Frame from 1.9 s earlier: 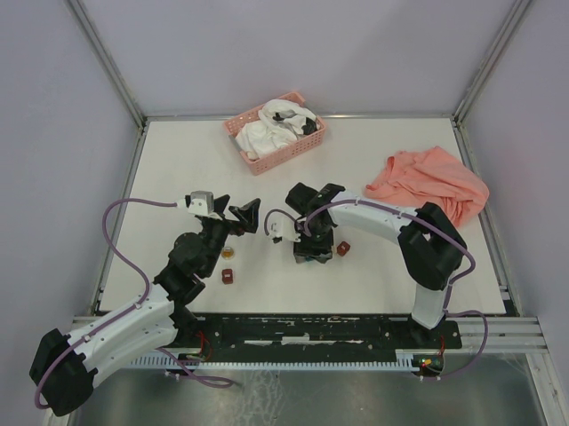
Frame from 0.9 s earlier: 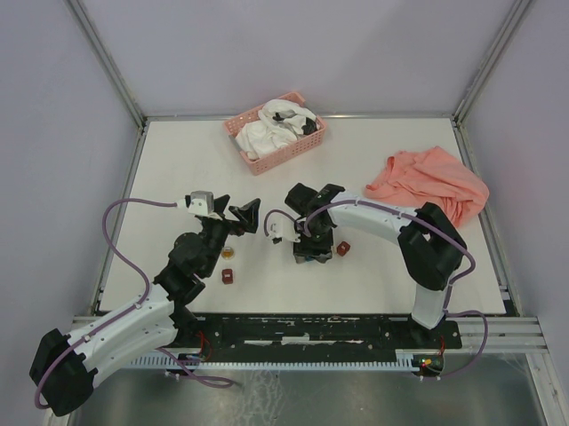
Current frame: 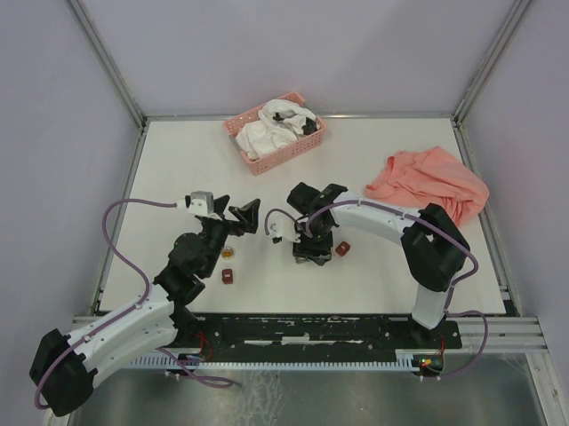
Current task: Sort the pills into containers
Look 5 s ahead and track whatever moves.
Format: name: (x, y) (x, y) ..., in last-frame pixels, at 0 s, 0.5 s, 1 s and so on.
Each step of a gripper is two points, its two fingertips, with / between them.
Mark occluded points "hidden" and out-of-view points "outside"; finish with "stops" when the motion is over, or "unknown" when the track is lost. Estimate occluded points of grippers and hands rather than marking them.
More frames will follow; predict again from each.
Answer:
clear jar of yellow pills: hidden (317, 235) (318, 223) (316, 225) (317, 233) (317, 233) (317, 234) (317, 234) (317, 234) (319, 234) (325, 232)
robot's left gripper: (229, 195)/(257, 198) (234, 204)/(260, 207) (236, 224)/(259, 221) (223, 243)/(247, 239) (217, 247)/(237, 242) (218, 247)/(235, 242) (217, 253)/(233, 248) (219, 253)/(233, 249) (220, 254)/(233, 251) (231, 250)/(243, 247) (276, 223)/(279, 225)
robot's right gripper: (321, 263)/(320, 247) (321, 250)/(321, 233) (307, 235)/(305, 217) (308, 244)/(305, 224) (310, 251)/(306, 231) (311, 252)/(307, 233) (311, 252)/(307, 233) (311, 252)/(307, 233) (311, 252)/(307, 233) (311, 253)/(307, 234) (322, 246)/(319, 225)

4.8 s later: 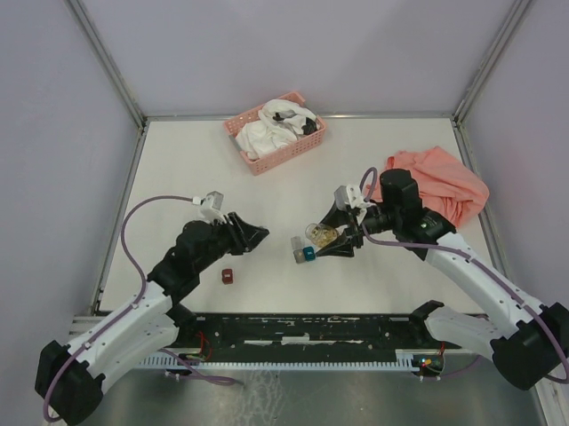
small round gold jar lid: hidden (283, 218) (295, 220) (307, 222) (317, 224) (317, 226) (317, 228) (315, 230) (312, 228) (315, 226) (318, 221)
robot's left gripper: (259, 232)/(267, 231) (283, 218)/(284, 222) (307, 220)/(312, 224) (311, 221)/(317, 224) (314, 224)/(320, 227) (318, 224)/(325, 226) (318, 230)/(323, 237) (311, 222)/(318, 234) (291, 231)/(302, 248) (278, 215)/(287, 225) (300, 215)/(316, 212)
robot's right gripper: (316, 251)/(312, 232) (326, 245)/(325, 225) (328, 239)/(328, 220) (326, 242)/(327, 223) (326, 244)/(326, 224) (329, 244)/(330, 226) (326, 257)/(325, 240) (320, 254)/(317, 238) (319, 254)/(316, 237) (323, 244)/(322, 225) (324, 240)/(324, 221)

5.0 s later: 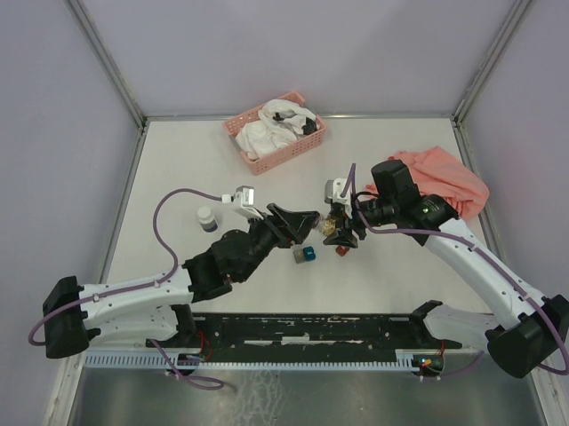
robot's left gripper: (301, 214)/(317, 212) (307, 213)/(322, 210) (312, 215)/(325, 213) (315, 218)/(325, 218) (316, 221)/(323, 230) (283, 216)/(296, 238) (278, 210)/(288, 219) (305, 214)/(324, 209) (314, 211)/(327, 207) (317, 214)/(326, 212) (316, 217)/(323, 222)
robot's right gripper: (323, 240)/(324, 221) (323, 240)/(324, 221) (324, 240)/(324, 220) (323, 241)/(324, 222) (319, 250)/(317, 233) (318, 250)/(314, 233) (326, 240)/(326, 221) (328, 235)/(329, 216) (327, 236)/(329, 217) (327, 238)/(328, 220) (321, 247)/(321, 230)

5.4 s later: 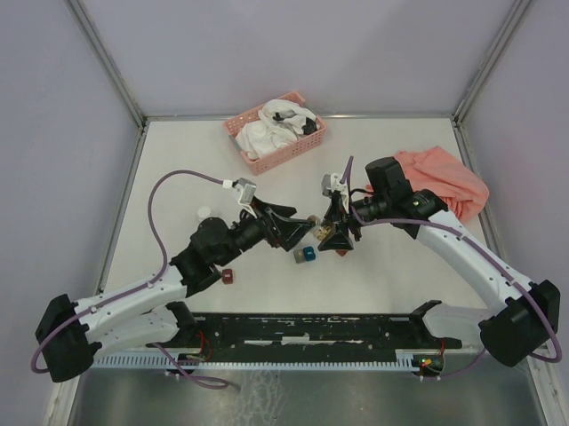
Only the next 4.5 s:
robot's left gripper: (297, 209)/(314, 221) (283, 212)/(295, 222) (300, 215)/(320, 210) (307, 213)/(323, 207) (310, 212)/(322, 207) (311, 216)/(321, 212) (312, 214)/(318, 217) (309, 208)/(321, 227) (279, 212)/(291, 227) (300, 212)/(320, 208)
robot's right gripper: (318, 246)/(317, 229) (321, 242)/(321, 224) (324, 237)/(325, 219) (324, 237)/(326, 219) (324, 238)/(325, 220) (322, 240)/(323, 223) (317, 243)/(317, 228) (315, 243)/(313, 228) (323, 242)/(322, 225) (326, 238)/(327, 220)

